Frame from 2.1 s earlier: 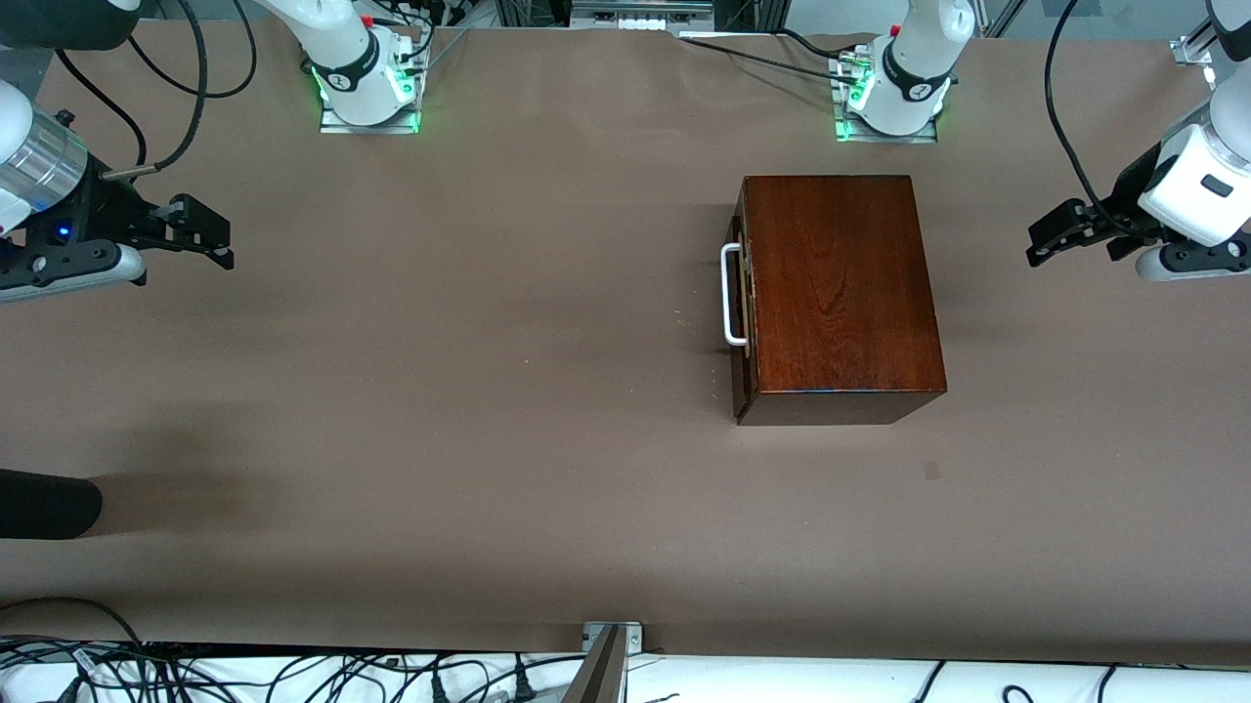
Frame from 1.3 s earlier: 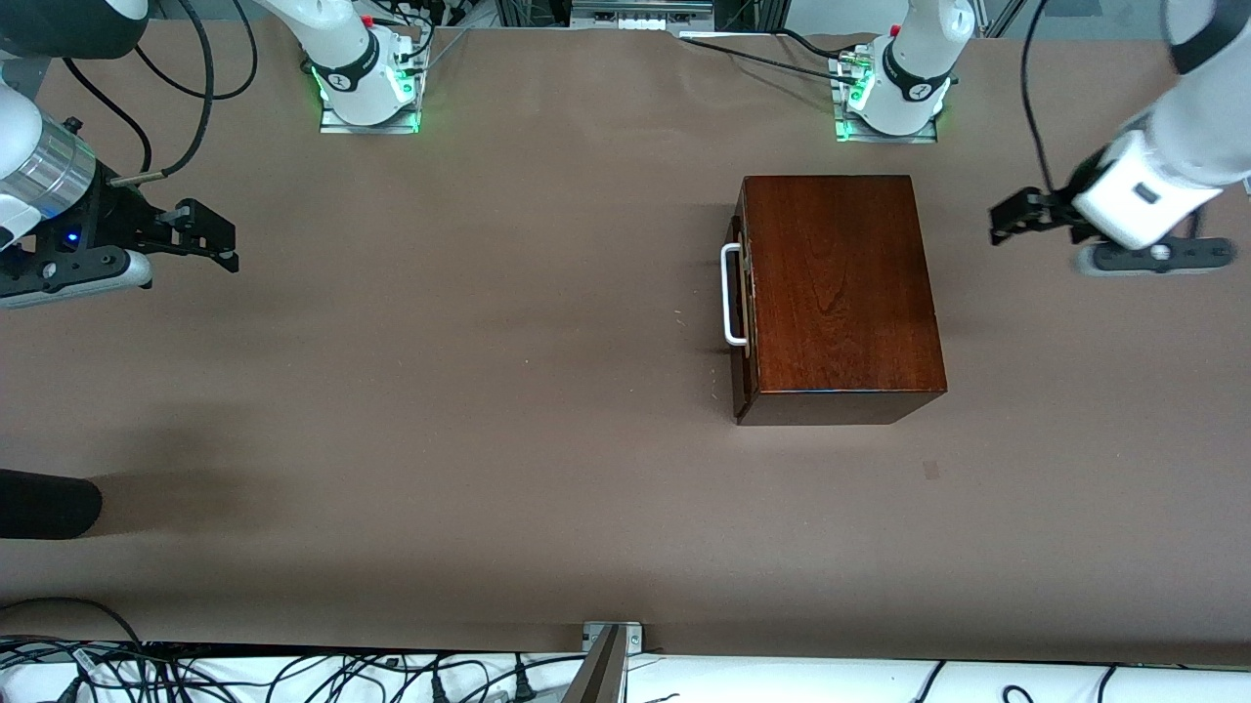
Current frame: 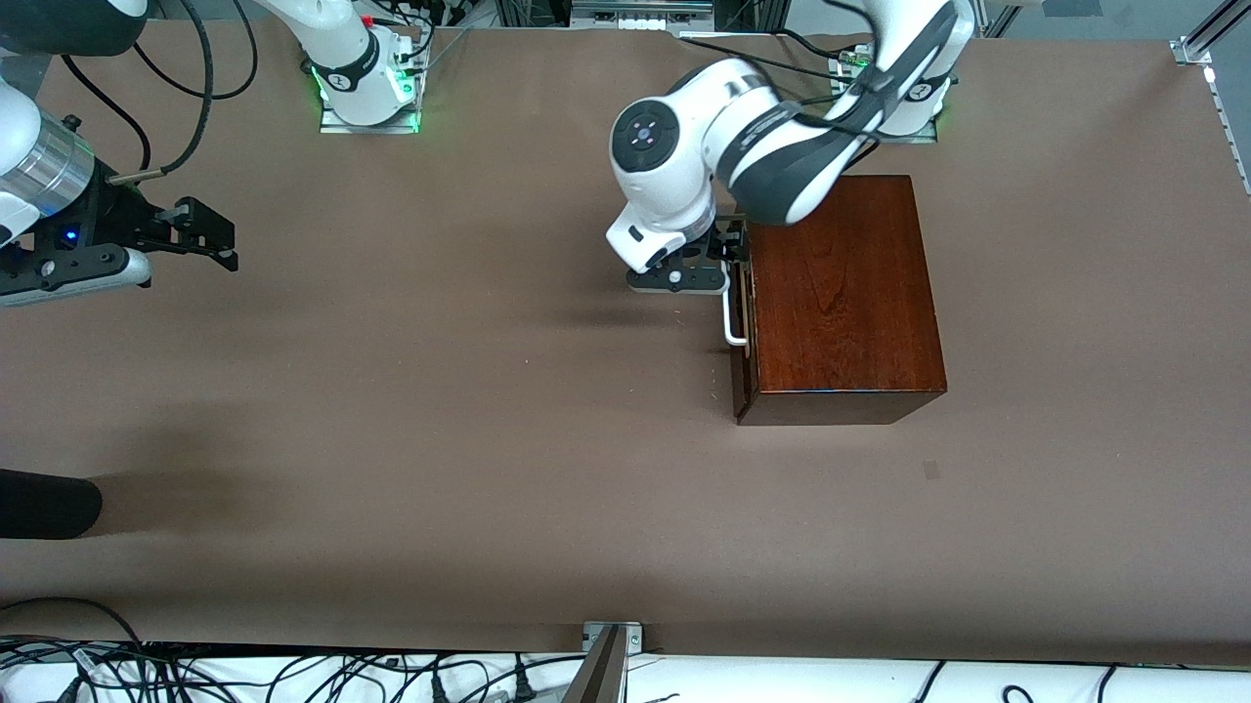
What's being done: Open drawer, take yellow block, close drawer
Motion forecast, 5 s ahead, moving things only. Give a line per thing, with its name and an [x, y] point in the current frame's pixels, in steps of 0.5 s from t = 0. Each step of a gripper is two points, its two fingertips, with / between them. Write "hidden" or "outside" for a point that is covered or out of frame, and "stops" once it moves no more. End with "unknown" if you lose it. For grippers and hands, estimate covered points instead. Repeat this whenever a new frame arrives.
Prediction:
wooden drawer with white handle: [741, 297] [739, 297] [737, 297] [733, 297] [724, 297] [714, 297] stops
robot's left gripper: [672, 260]/[729, 260] [682, 267]/[735, 266] [677, 281]/[728, 278] [662, 286]/[714, 280] [632, 281]/[684, 279] [610, 279]/[663, 278] [609, 276]/[665, 272] [695, 272]/[760, 254] [885, 291]/[962, 288] [997, 267]/[1083, 272] [1083, 264]/[1173, 267]
robot's right gripper: [158, 283]/[237, 269] [155, 283]/[235, 268] [150, 283]/[231, 268] [150, 283]/[231, 268] [149, 282]/[230, 267] [150, 279]/[230, 265] [150, 278]/[230, 263] [158, 269]/[237, 253] [213, 261]/[288, 235] [467, 197]/[516, 147] [645, 199]/[669, 146]

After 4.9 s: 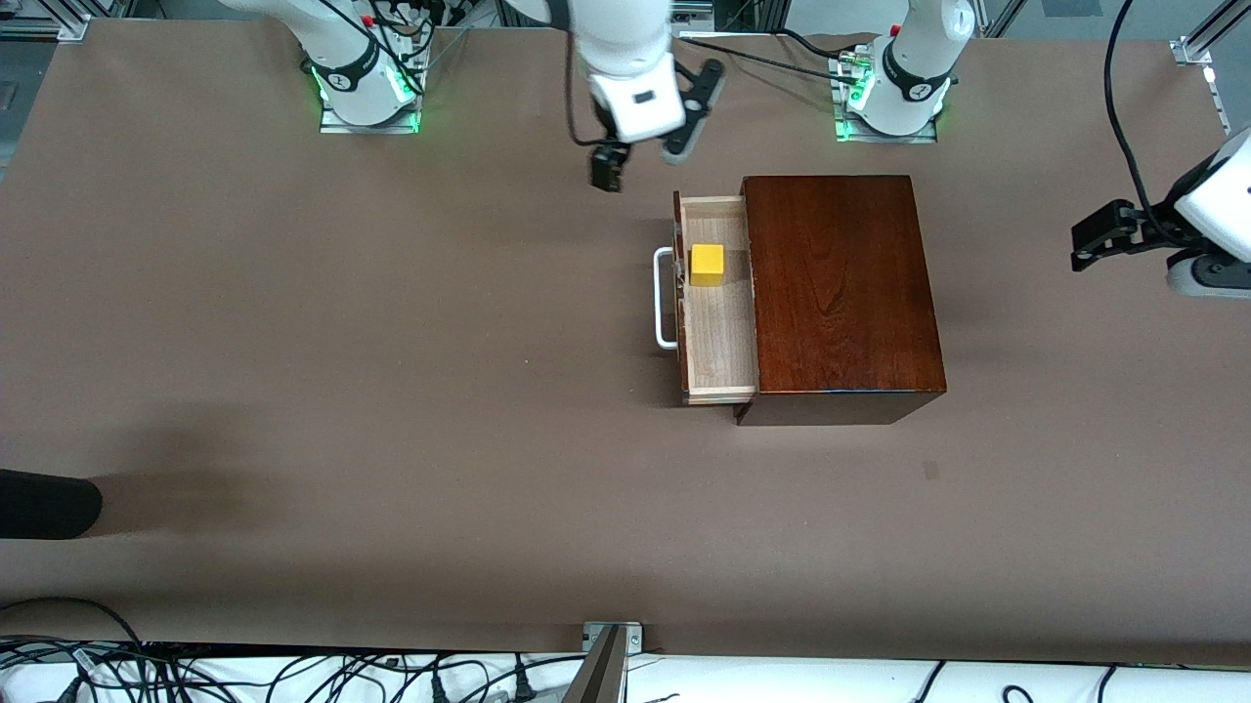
yellow block: [706, 264] [706, 264] [706, 264] [706, 264] [706, 264] [706, 264] [706, 259] [676, 248] [537, 310] [378, 347] [373, 353]
robot's left gripper: [1079, 261]/[1169, 265] [1038, 245]/[1119, 246] [1035, 243]/[1114, 242] [1039, 248]/[1119, 248] [1040, 252]/[1121, 251] [1041, 251]/[1121, 251] [1041, 251]/[1121, 251] [1040, 251]/[1121, 251] [1032, 250]/[1113, 251] [898, 211]/[973, 229] [712, 166]/[768, 204]
robot's right gripper: [618, 191]/[646, 139] [700, 225]/[709, 176] [715, 253]/[713, 205] [717, 273]/[712, 228] [716, 281]/[711, 236] [716, 287]/[711, 246] [715, 284]/[712, 257] [695, 259]/[699, 229] [526, 332]/[552, 298] [337, 367]/[374, 341] [335, 377]/[370, 365]

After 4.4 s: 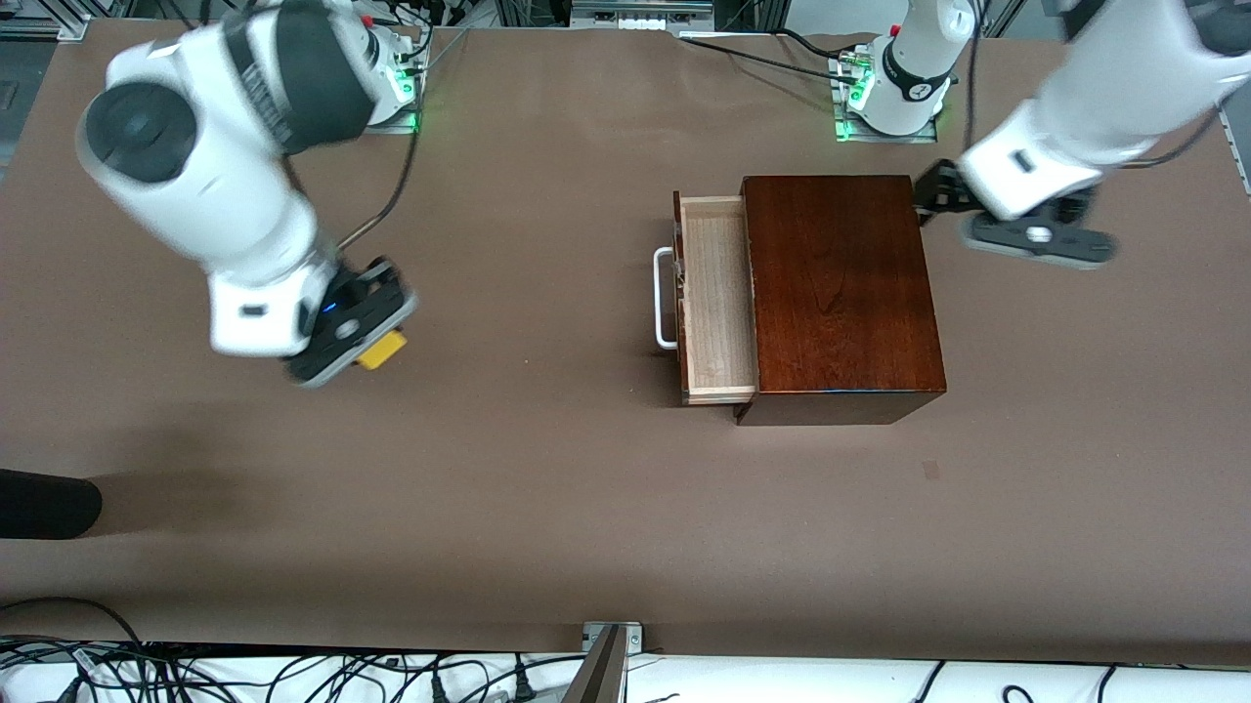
wooden drawer with white handle: [708, 297] [708, 297] [708, 297] [708, 297] [712, 297] [716, 297] [732, 297] stops
robot's left gripper: [929, 218]/[1007, 232] [736, 173]/[794, 208] [666, 157]/[704, 209] [669, 214]/[671, 272] [638, 250]/[632, 302] [656, 261]/[651, 312] [698, 266]/[696, 319] [717, 268]/[717, 323] [719, 268]/[719, 323] [725, 248]/[734, 306] [789, 228]/[823, 289]
robot's right gripper: [363, 360]/[398, 331] [327, 372]/[363, 359] [349, 371]/[381, 364] [353, 373]/[383, 369] [336, 386]/[379, 379] [275, 364]/[337, 354] [206, 273]/[280, 257] [196, 250]/[271, 231] [189, 254]/[265, 237] stops

